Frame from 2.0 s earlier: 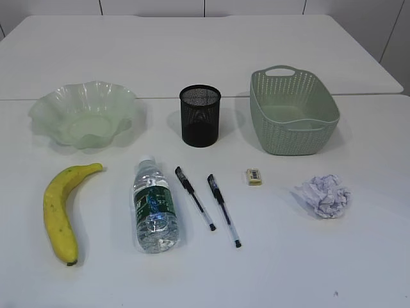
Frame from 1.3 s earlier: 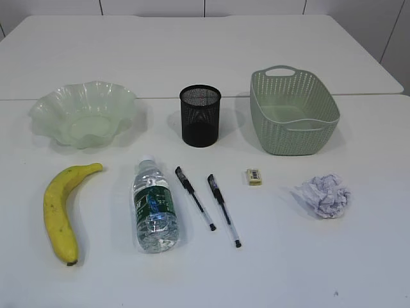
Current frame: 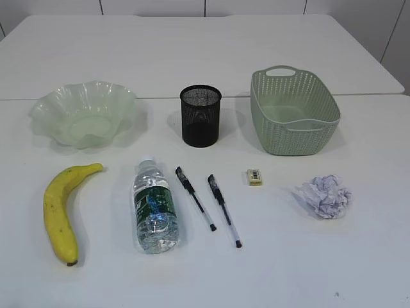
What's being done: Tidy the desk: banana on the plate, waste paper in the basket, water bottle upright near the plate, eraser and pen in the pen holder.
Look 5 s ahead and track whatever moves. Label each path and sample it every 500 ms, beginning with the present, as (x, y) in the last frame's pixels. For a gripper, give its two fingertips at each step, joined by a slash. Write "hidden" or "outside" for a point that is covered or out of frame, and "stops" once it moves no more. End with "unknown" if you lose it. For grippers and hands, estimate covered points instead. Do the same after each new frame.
yellow banana: (60, 209) (60, 209) (60, 209) (60, 209) (60, 209) (60, 209) (60, 209) (60, 210) (54, 213) (55, 158) (59, 81)
robot's left gripper: outside outside outside outside outside/(29, 137) (19, 173)/(53, 169) (35, 195)/(67, 191) (39, 206)/(70, 202) (45, 208)/(62, 206) (30, 165)/(48, 163) (50, 74)/(66, 72)

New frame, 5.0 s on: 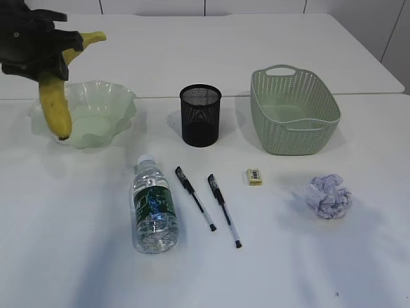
yellow banana: (58, 81) (69, 82) (76, 91) (79, 106) (80, 111) stops
robot's left gripper: (47, 77)/(64, 75) (68, 69)/(83, 66) (67, 92)/(79, 88) (72, 107)/(84, 102) (69, 111)/(86, 103) (63, 105)/(84, 96) (55, 49)/(80, 44) outside (9, 67)/(39, 67) outside outside
robot's right gripper: outside outside outside outside outside outside outside outside outside outside (377, 144)/outside

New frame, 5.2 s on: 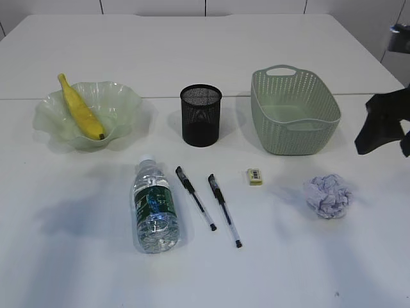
crumpled paper ball: (326, 196) (326, 196) (327, 196) (327, 197) (328, 188) (327, 134) (311, 65) (295, 81) (284, 107) (278, 117) (277, 117)
robot's right gripper: (363, 151)/(401, 152) (318, 176)/(354, 174) (315, 186)/(349, 183) (311, 202)/(343, 199) (325, 203)/(332, 203) (329, 141)/(335, 140) (310, 57)/(317, 57) (293, 81)/(299, 81) (281, 94)/(305, 95) (288, 73)/(317, 75) (314, 20)/(348, 22)

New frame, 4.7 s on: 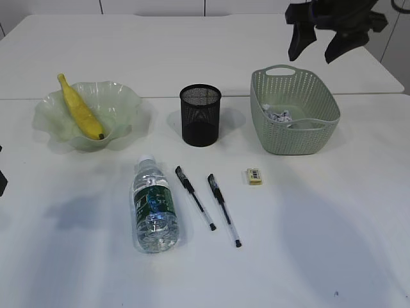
robot's left gripper: outside outside outside/(14, 190) (90, 150)/(116, 149) (136, 157)/(161, 151) (134, 168)/(154, 161) (115, 161)/(152, 147) (126, 183)/(162, 169) (132, 179)/(167, 167) (132, 195)/(166, 184) (141, 197)/(166, 187)
robot's right gripper: (297, 56)/(328, 57) (332, 35)/(369, 36) (389, 143)/outside (399, 166)/outside (396, 161)/outside (396, 161)/outside (395, 158)/outside (395, 159)/outside (395, 159)/outside (395, 159)/outside (398, 158)/outside

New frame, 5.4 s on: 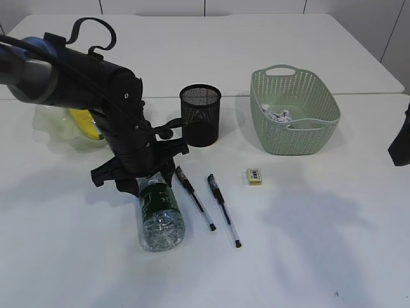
water bottle with green label: (158, 205) (133, 210) (103, 209) (73, 186) (98, 165) (113, 158) (128, 151) (132, 140) (129, 142) stops
robot's left gripper: (145, 193)/(166, 185) (135, 191)/(157, 190) (111, 197)/(132, 204) (71, 166)/(93, 171) (101, 139)/(120, 146) (136, 139)/(153, 146) (124, 140)/(141, 146) (127, 133)/(143, 138) (121, 135)/(140, 141) (118, 135)/(140, 142) (117, 135)/(139, 142)

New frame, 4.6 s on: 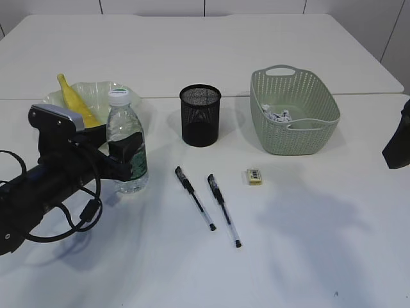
robot's left gripper: (118, 135)/(139, 142) (116, 135)/(138, 142) (114, 139)/(138, 147) (109, 122)/(136, 131) (98, 85)/(127, 94) (61, 72)/(93, 76) outside/(23, 84) outside/(23, 174) outside outside/(8, 213) outside/(0, 198)
robot's right gripper: (393, 161)/outside (393, 161)/outside (393, 161)/outside (392, 160)/outside (390, 157)/outside (387, 151)/outside (384, 145)/outside (382, 138)/outside (353, 132)/(392, 134) (296, 104)/(331, 105) (255, 153)/(286, 154)

